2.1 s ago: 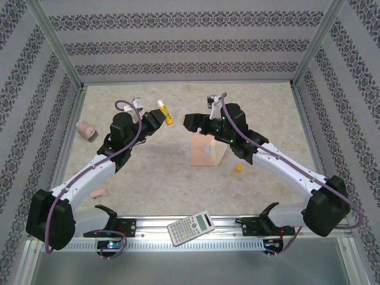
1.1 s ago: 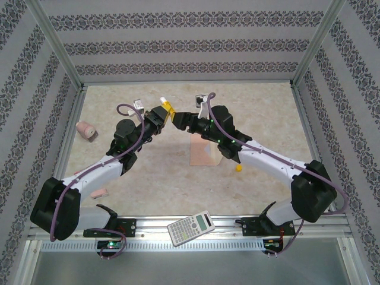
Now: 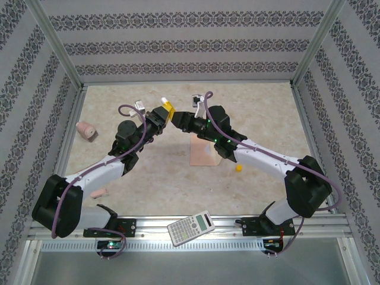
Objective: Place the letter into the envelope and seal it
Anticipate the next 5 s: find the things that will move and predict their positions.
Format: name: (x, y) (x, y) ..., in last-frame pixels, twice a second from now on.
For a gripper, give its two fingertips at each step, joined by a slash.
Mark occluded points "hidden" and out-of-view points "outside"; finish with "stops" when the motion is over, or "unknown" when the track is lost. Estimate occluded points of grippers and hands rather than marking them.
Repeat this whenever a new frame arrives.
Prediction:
yellow glue stick: (170, 109) (171, 110) (172, 112) (179, 107) (190, 106) (202, 115) (212, 126) (211, 137) (210, 144) stops
robot's left gripper: (170, 110)/(170, 108) (171, 110)/(172, 108) (171, 112)/(172, 111) (171, 114)/(172, 111) (160, 112)/(165, 108) (158, 114)/(168, 114) (180, 133)/(180, 133) (191, 135)/(191, 135) stops
robot's right gripper: (171, 114)/(175, 115) (173, 115)/(176, 115) (174, 117)/(177, 117) (177, 118)/(179, 118) (188, 111)/(191, 112) (207, 114)/(210, 115) (213, 130)/(216, 131) (211, 141)/(215, 141) (209, 148)/(212, 148) (208, 148)/(211, 149) (206, 150)/(209, 151)

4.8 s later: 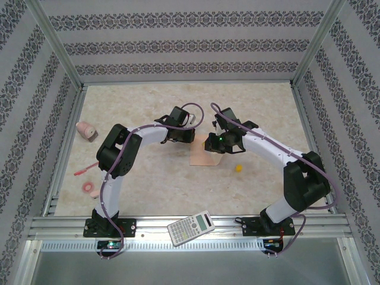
yellow glue stick: (210, 145) (210, 148) (211, 150) stops
robot's right gripper: (207, 149)/(210, 149) (206, 152)/(209, 153) (206, 153)/(209, 154) (205, 152)/(208, 152) (207, 151)/(210, 152) (209, 155)/(213, 156) (207, 153)/(211, 153) (209, 153)/(213, 153) (210, 157)/(214, 157) (209, 157)/(212, 157) (206, 156)/(210, 156)

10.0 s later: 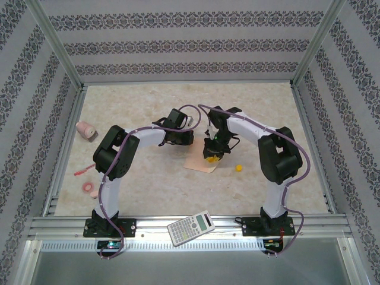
yellow glue stick: (214, 156) (216, 150) (218, 145) (218, 139) (210, 131) (202, 122) (197, 119) (195, 120) (193, 120) stops
robot's left gripper: (191, 141)/(192, 141) (191, 141)/(191, 141) (190, 140)/(190, 140) (189, 133)/(194, 132) (187, 116)/(198, 113) (188, 124)/(197, 119) (192, 119)/(198, 114) (193, 120)/(198, 115) (194, 117)/(198, 114) stops
robot's right gripper: (207, 160)/(210, 161) (207, 160)/(210, 160) (210, 151)/(214, 152) (213, 140)/(216, 141) (214, 131)/(217, 132) (205, 126)/(208, 126) (195, 127)/(197, 127) (194, 128)/(196, 128) stops

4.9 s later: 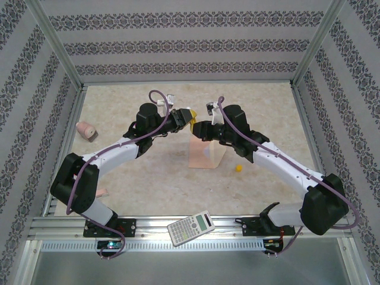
yellow glue stick: (191, 119) (190, 117) (175, 126) (177, 129) (181, 133) (190, 142) (191, 148) (192, 152) (191, 154) stops
robot's left gripper: (194, 116)/(196, 114) (191, 114)/(193, 112) (178, 122)/(180, 124) (173, 131)/(176, 133) (183, 126)/(187, 127) (193, 139)/(197, 140) (192, 146)/(196, 146) (193, 147)/(197, 147) (193, 150)/(196, 150) stops
robot's right gripper: (191, 128)/(194, 128) (191, 128)/(200, 128) (215, 126)/(224, 128) (222, 128)/(231, 130) (232, 131)/(240, 136) (234, 139)/(241, 143) (236, 145)/(241, 147) (237, 148)/(239, 149) (233, 151)/(234, 151) (230, 151)/(230, 151) (225, 150)/(225, 150)

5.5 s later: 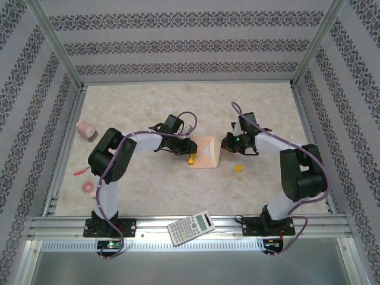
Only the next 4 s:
robot's right gripper: (221, 147)/(222, 147) (212, 146)/(212, 147) (206, 147)/(206, 148) (203, 148)/(203, 148) (203, 150)/(203, 150) (203, 151)/(203, 151) stops

